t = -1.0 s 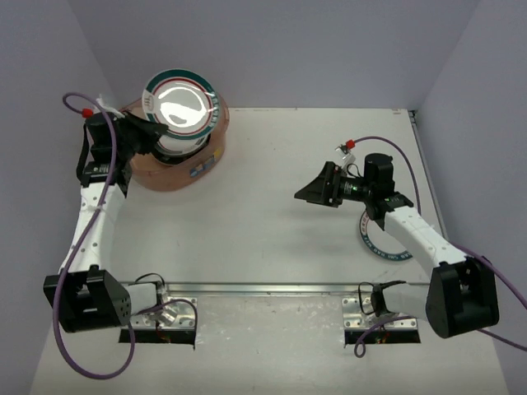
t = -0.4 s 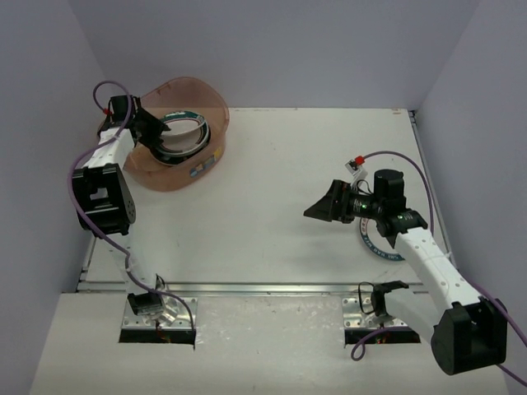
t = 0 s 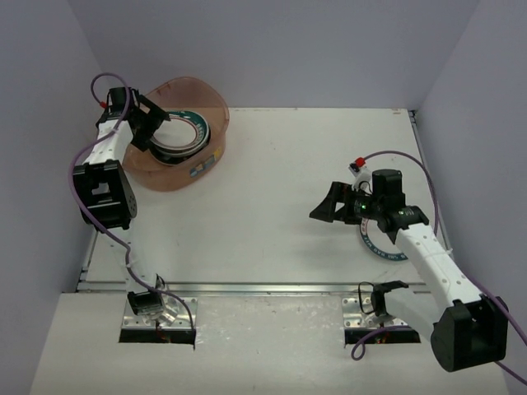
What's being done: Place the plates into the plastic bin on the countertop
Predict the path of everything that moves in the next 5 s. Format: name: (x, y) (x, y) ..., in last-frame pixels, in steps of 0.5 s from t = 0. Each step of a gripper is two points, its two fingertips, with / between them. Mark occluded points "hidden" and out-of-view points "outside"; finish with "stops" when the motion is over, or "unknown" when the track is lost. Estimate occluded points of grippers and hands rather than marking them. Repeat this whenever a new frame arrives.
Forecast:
plate with green lettered rim: (390, 232) (390, 232) (390, 232) (391, 231) (383, 224) (336, 206) (287, 205) (258, 199) (251, 184) (170, 99) (179, 128)
robot's left gripper: (153, 142)/(168, 121) (155, 150)/(171, 130) (159, 136)/(182, 123) (174, 189)/(196, 178) (174, 186)/(197, 177) (181, 189)/(202, 181) (219, 196)/(234, 190) (227, 204)/(234, 201) (220, 181)/(220, 181) (150, 115)/(150, 115) (152, 146)/(165, 125)
robot's right gripper: (311, 214)/(330, 216) (334, 211)/(361, 214) (345, 216)/(374, 216) (356, 226)/(365, 224) (362, 225)/(363, 224) (317, 208)/(317, 208) (272, 226)/(272, 226) (258, 225)/(258, 225) (251, 236)/(258, 206) (288, 199)/(317, 182) (303, 204)/(334, 191)

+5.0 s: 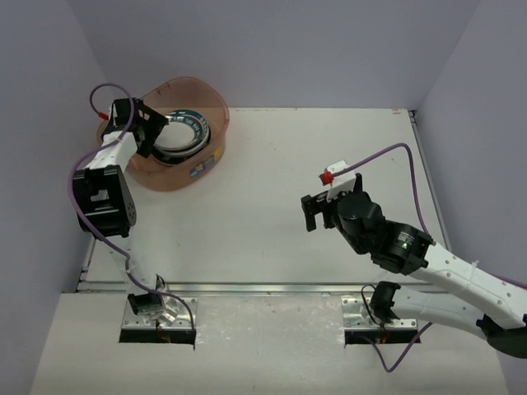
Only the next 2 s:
robot's left gripper: (152, 146)/(165, 125) (162, 153)/(178, 134) (144, 149)/(165, 130) (132, 154)/(164, 143) (154, 192)/(184, 187)
robot's right gripper: (303, 204)/(334, 191) (285, 192)/(313, 182) (315, 165)/(345, 163) (352, 176)/(386, 175) (356, 206)/(389, 202)

